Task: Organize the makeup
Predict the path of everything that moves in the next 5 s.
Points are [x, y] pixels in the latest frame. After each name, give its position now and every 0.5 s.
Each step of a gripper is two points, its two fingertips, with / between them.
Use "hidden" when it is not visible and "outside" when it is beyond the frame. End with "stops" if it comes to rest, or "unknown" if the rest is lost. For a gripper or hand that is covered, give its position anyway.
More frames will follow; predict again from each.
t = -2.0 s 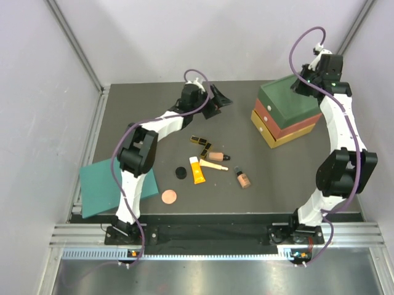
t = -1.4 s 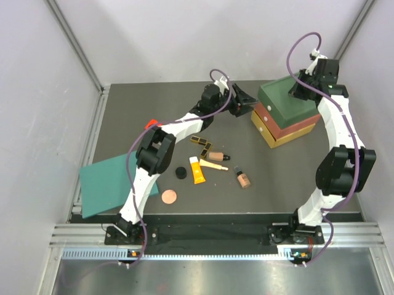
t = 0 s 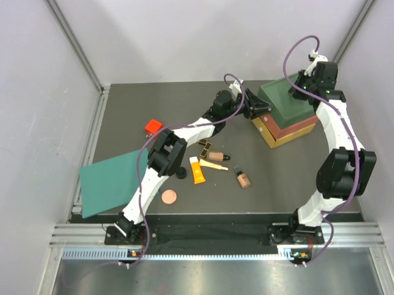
green drawer with white knob: [288, 103] [287, 104] [281, 106] [274, 108] [269, 110] stops
robot's left gripper: [269, 110]/[272, 105] [270, 109]/[271, 107] [260, 113]/[261, 111] [252, 117]/[254, 116] [247, 118]/[249, 117] [241, 122]/[247, 121] [224, 130]/[235, 132] [214, 144]/[225, 153] [208, 145]/[216, 158] [216, 147]/[222, 160] [218, 154]/[219, 158]

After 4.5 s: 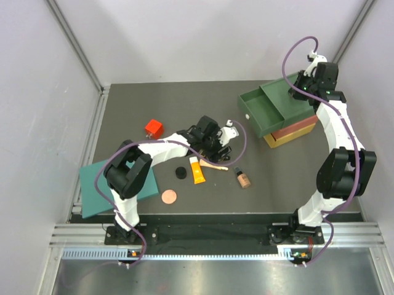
beige foundation bottle with black cap: [219, 157] hidden hidden hidden [236, 102] [254, 100] [265, 111] [267, 123] stops
robot's left gripper: [215, 146]/[222, 159] [218, 154]/[219, 159] [216, 150]/[219, 155] [211, 123]/[216, 128] [233, 101]/[239, 104] [253, 99]/[258, 100] [262, 105]/[268, 105] [260, 99]/[273, 102] [239, 106]/[252, 123] [221, 147]/[227, 166] [220, 159]/[223, 175]

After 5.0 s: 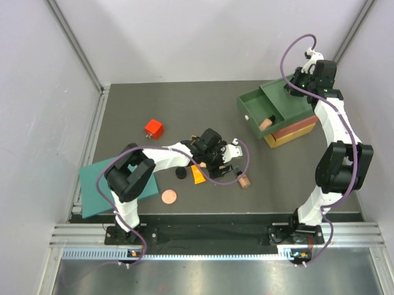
slim cream tube: [213, 165] [214, 162] [218, 146] [231, 117] [251, 93] [257, 101] [254, 111] stops
robot's left gripper: [220, 160]/[223, 175] [225, 162]/[225, 163] [229, 145]/[229, 146] [236, 107]/[238, 109] [253, 78]/[255, 79] [264, 83]/[267, 84] [260, 87]/[271, 90] [231, 93]/[248, 106] [204, 128]/[221, 140] [191, 142]/[209, 149] [186, 153]/[203, 157]

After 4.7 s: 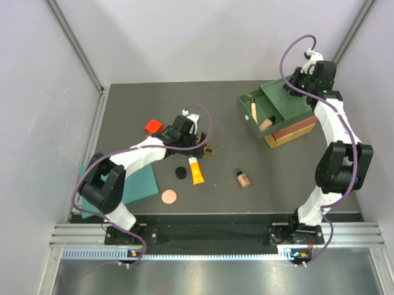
orange tube with white cap: [196, 171] [196, 171] [200, 172] [201, 173] [201, 173] [201, 174] [202, 173] [202, 171] [216, 138] [235, 116] [256, 103]
robot's left gripper: [184, 149]/[203, 154] [189, 161]/[205, 164] [198, 165]/[200, 165] [202, 164]/[202, 164] [196, 161]/[205, 165] [201, 163]/[209, 168] [204, 167]/[208, 170] [206, 168]/[206, 168] [220, 133]/[220, 133] [237, 110]/[237, 110] [258, 96]/[259, 96]

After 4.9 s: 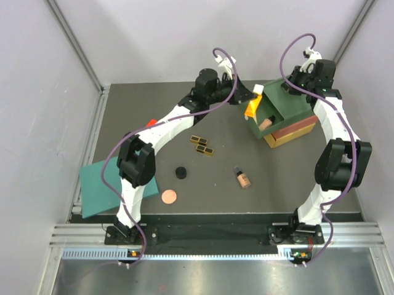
orange tube with white cap: [254, 101] [265, 111] stops
tan foundation bottle with pump: [243, 178] [243, 178] [243, 178] [243, 178] [243, 178] [243, 178] hidden [253, 175] hidden hidden hidden
robot's left gripper: [256, 96]/[256, 96] [259, 94]/[268, 96] [250, 104]/[259, 110] [235, 141]/[243, 150] [239, 168]/[246, 178] [240, 173]/[247, 183] [242, 176]/[249, 189] [242, 167]/[247, 182] [247, 170]/[244, 187] [258, 166]/[252, 183] [261, 166]/[254, 181]

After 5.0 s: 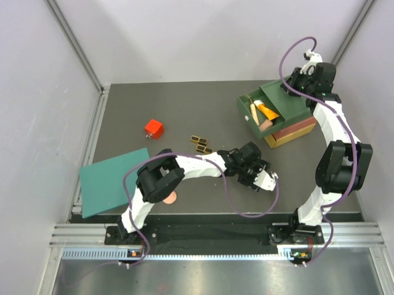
green drawer with white knob: [267, 111] [267, 111] [267, 111] [267, 111] [267, 111] [268, 111] [269, 110] [269, 110] [269, 110] [269, 110] [278, 107]
beige foundation bottle with black cap: [267, 124] [267, 124] [267, 124] hidden [269, 122] [269, 122] [270, 123] [270, 124] [270, 124] [270, 124] [279, 120]
slim cream tube: [254, 112] [254, 112] [254, 112] [254, 112] [255, 112] [256, 112] [256, 112] [256, 112] [256, 112] [256, 112] [265, 110]
tan foundation bottle with pump: hidden hidden hidden [272, 127] [274, 112] [272, 105] [270, 112] [273, 116] [273, 117] [273, 117] hidden
robot's left gripper: [260, 167]/[253, 181] [254, 170]/[250, 177] [250, 169]/[248, 176] [270, 135]/[270, 144] [275, 101]/[278, 109] [271, 103]/[273, 111] [265, 96]/[269, 111] [251, 88]/[257, 102] [235, 107]/[242, 119] [243, 111]/[249, 123] [255, 106]/[261, 118]

